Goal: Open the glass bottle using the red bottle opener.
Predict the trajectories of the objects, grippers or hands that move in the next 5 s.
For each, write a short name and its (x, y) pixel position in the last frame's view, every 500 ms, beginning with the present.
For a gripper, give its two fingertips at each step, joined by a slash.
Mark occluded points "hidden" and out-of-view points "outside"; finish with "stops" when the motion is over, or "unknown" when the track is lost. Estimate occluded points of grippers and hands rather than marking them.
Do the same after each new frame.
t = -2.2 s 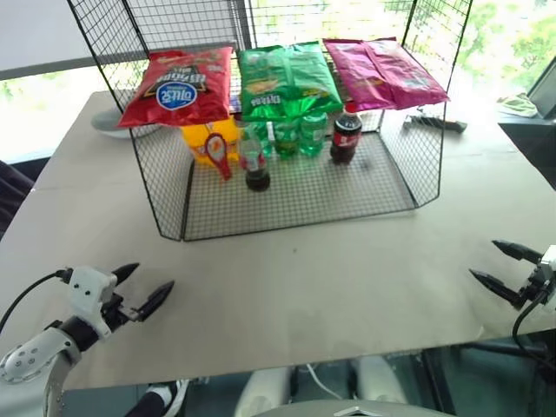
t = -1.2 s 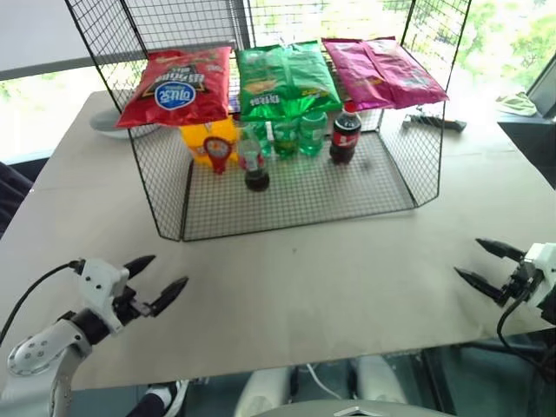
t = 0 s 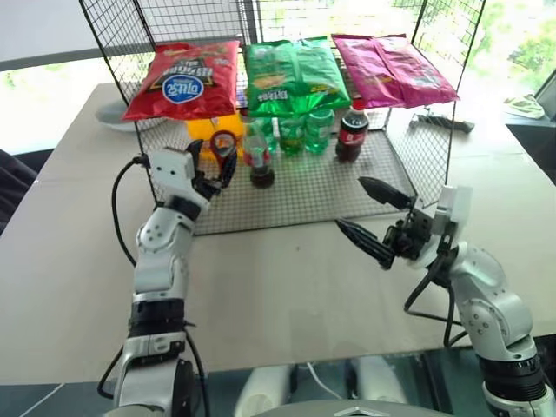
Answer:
red bottle opener: (223, 149) (219, 147) (215, 143) (215, 146) (236, 154) (272, 166) (304, 177) (312, 176) (341, 166) (359, 156) (377, 147)
left gripper: (201, 140)/(235, 149) (212, 138)/(224, 141) (213, 136)/(217, 137) (214, 137)/(217, 139) (234, 146)/(237, 147) (270, 157)/(273, 160) (304, 169)/(307, 171) (307, 179)/(310, 182) (298, 195)/(306, 198) (272, 169)/(292, 176) (247, 144)/(278, 155)
right gripper: (359, 179)/(335, 220) (356, 178)/(332, 219) (355, 178)/(331, 218) (354, 178)/(330, 218) (349, 189)/(325, 223) (329, 202)/(308, 226) (302, 210)/(290, 222) (304, 208)/(299, 213) (331, 191)/(327, 195) (349, 180)/(343, 183) (368, 170)/(359, 172)

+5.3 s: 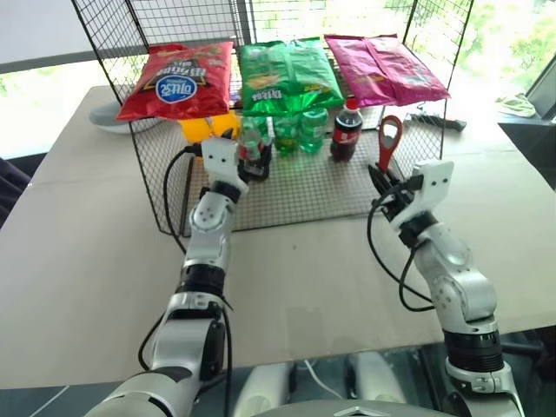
red bottle opener: (388, 141) (390, 138) (391, 137) (389, 139) (402, 129) (404, 130) (403, 132) (401, 133) (400, 132) (354, 159) (345, 165)
glass cola bottle: (253, 150) (253, 149) (253, 149) (278, 163) (306, 203) (307, 213) stops
red metal bottle cap: (242, 112) hidden hidden (269, 127) (303, 165) (308, 180) stops
left gripper: (231, 129)/(269, 142) (237, 129)/(269, 140) (240, 129)/(269, 138) (268, 151)/(302, 163) (297, 185)/(334, 209) (302, 184)/(334, 219) (300, 178)/(334, 211) (307, 174)/(334, 207) (311, 176)/(332, 198) (311, 177)/(329, 195) (303, 176)/(329, 203)
right gripper: (379, 163)/(368, 165) (380, 161)/(370, 163) (381, 161)/(370, 162) (379, 162)/(369, 163) (391, 152)/(381, 154) (392, 153)/(383, 156) (393, 154)/(382, 157) (391, 156)/(381, 158) (390, 154)/(380, 156) (359, 170)/(350, 175) (355, 174)/(344, 180)

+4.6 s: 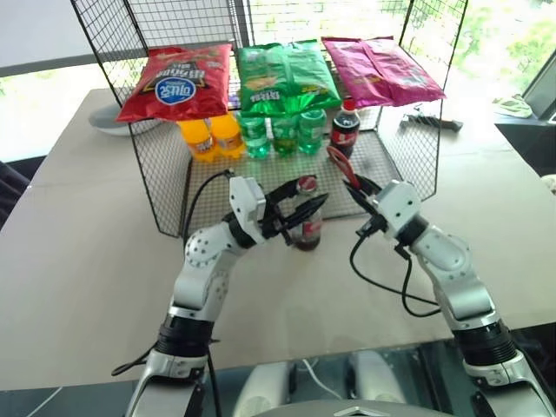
red bottle opener: (343, 166) (346, 165) (347, 167) (349, 167) (349, 168) (349, 168) (346, 171) (332, 184) (323, 186) (319, 182) (320, 181)
red metal bottle cap: (307, 182) (304, 181) (305, 182) (305, 182) (305, 182) (308, 183) (319, 183) (317, 182) (313, 182) (311, 182) (288, 226)
left gripper: (311, 176)/(328, 195) (301, 176)/(329, 205) (301, 179)/(328, 207) (301, 179)/(325, 210) (301, 182)/(325, 215) (302, 183)/(325, 213) (310, 187)/(322, 205) (308, 187)/(321, 203) (304, 187)/(317, 203) stops
right gripper: (352, 174)/(342, 180) (355, 175)/(345, 180) (357, 176)/(347, 182) (358, 177)/(348, 181) (359, 178)/(348, 182) (359, 178)/(348, 182) (355, 179)/(346, 184) (342, 183)/(337, 191) (338, 180)/(334, 188) (340, 169)/(335, 176) (341, 160)/(338, 168)

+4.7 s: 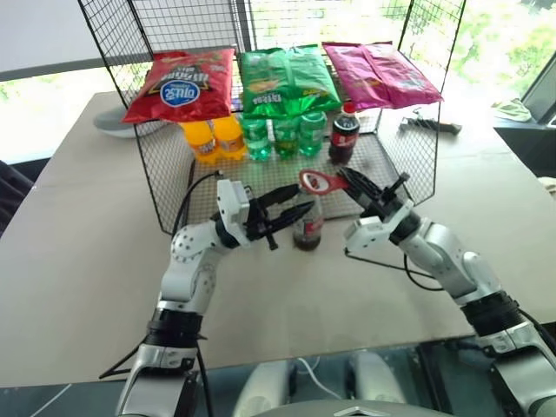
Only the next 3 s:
red bottle opener: (321, 182) (320, 181) (331, 164) (339, 161) (357, 168) (375, 196) (382, 220)
red metal bottle cap: (313, 182) (272, 255) (248, 331) (237, 364) stops
left gripper: (301, 186)/(314, 202) (303, 187)/(319, 202) (304, 186)/(318, 202) (298, 186)/(318, 214) (293, 192)/(313, 227) (277, 208)/(296, 242) (259, 221)/(281, 252)
right gripper: (341, 167)/(338, 174) (341, 155)/(338, 164) (346, 152)/(342, 162) (349, 159)/(344, 167) (362, 174)/(354, 179) (377, 209)/(367, 212) (384, 235)/(374, 238)

